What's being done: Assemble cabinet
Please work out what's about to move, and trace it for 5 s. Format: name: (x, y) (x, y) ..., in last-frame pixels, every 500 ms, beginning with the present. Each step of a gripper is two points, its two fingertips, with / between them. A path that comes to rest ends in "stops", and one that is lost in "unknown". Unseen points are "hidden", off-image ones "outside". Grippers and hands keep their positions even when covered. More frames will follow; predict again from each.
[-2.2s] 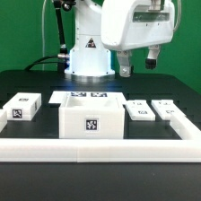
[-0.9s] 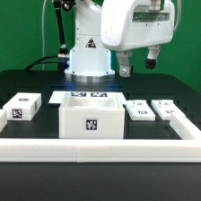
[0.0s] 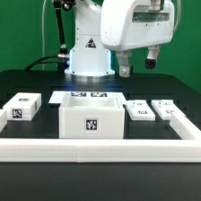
gripper: (128, 75)/(148, 69) (126, 83)/(139, 75) (125, 84)/(132, 77) (112, 87)/(113, 79) (104, 91)/(102, 82) (102, 93)/(101, 84) (101, 98)/(101, 87) (101, 100)/(101, 90) (100, 105)/(100, 93) (100, 102)/(100, 98) (99, 103)/(99, 102)

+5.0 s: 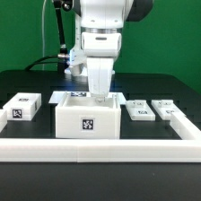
white cabinet body: (89, 115) (89, 115) (102, 117) (116, 119) (128, 120) (132, 121) (148, 122) (152, 123) stops
white cabinet door: (140, 110) (140, 110) (142, 110) (144, 110) (147, 110) (147, 110) (145, 109) stops
gripper: (99, 103)/(99, 102) (99, 103)/(99, 102) (111, 105)/(111, 104) (112, 105)/(112, 105) (133, 107)/(133, 106) (132, 108)/(131, 107) (150, 109)/(150, 109) (153, 111)/(153, 110) (154, 114)/(151, 108) (156, 117)/(149, 105) (155, 101)/(148, 91)

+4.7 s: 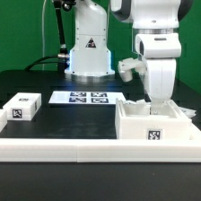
white cabinet door: (172, 110) (172, 110) (172, 110) (172, 110) (172, 110) (172, 110) (172, 110) (172, 110) (172, 110) (170, 110) (168, 105)
white cabinet door: (145, 109) (145, 109) (145, 109) (145, 109) (145, 109) (145, 109) (145, 109) (145, 109) (145, 109) (134, 109) (130, 110)
gripper: (155, 115)/(149, 103) (161, 93)/(156, 84) (162, 97)/(152, 88) (171, 95)/(157, 87) (177, 99)/(159, 91) (178, 102)/(158, 93) (176, 105)/(155, 96) (172, 111)/(153, 100) (168, 108)/(158, 102) (164, 106)/(162, 105) (162, 103)/(161, 102)

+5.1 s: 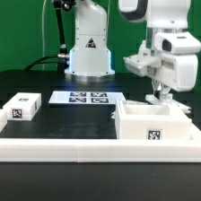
white cabinet door: (168, 104) (154, 97) (153, 94) (148, 90) (149, 92) (150, 93) (150, 95) (151, 95) stops
gripper: (162, 99)/(160, 98) (147, 92)/(146, 91) (146, 91)/(145, 90) (140, 83)/(139, 83) (142, 86)/(141, 86) (142, 88)/(141, 87) (143, 89)/(142, 88) (143, 89)/(142, 88) stops

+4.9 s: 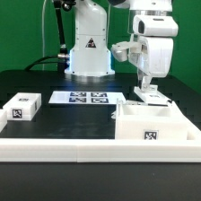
white cabinet body: (150, 124) (150, 124) (150, 124) (150, 124) (150, 124) (150, 125) (150, 125) (150, 125) (151, 125) (152, 125) (156, 126)
white cabinet door: (152, 95) (153, 96) (154, 96) (154, 96) (154, 97) (156, 97) (156, 97) (157, 100) (158, 101) (159, 104) (164, 109)
gripper: (144, 89)/(143, 89) (146, 90)/(145, 89) (146, 90)/(145, 89) (146, 90)/(145, 89) (148, 90)/(147, 89) (147, 91)/(147, 90) (149, 91)/(148, 90) (150, 92)/(149, 92) (150, 94)/(149, 94) (150, 97)/(149, 96) (152, 101)/(152, 100)

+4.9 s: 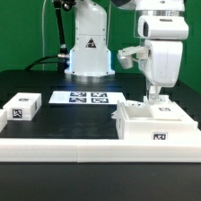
white cabinet door: (163, 108) (167, 111) (169, 114) stops
gripper: (152, 101)/(152, 100) (152, 102)/(152, 101) (157, 107)/(157, 106) (158, 107)/(157, 106) (161, 112)/(154, 103) (161, 109)/(152, 99) (140, 92)/(138, 84) (139, 93)/(137, 84) (128, 97)/(132, 89) (126, 99)/(131, 90) (129, 104)/(135, 95)

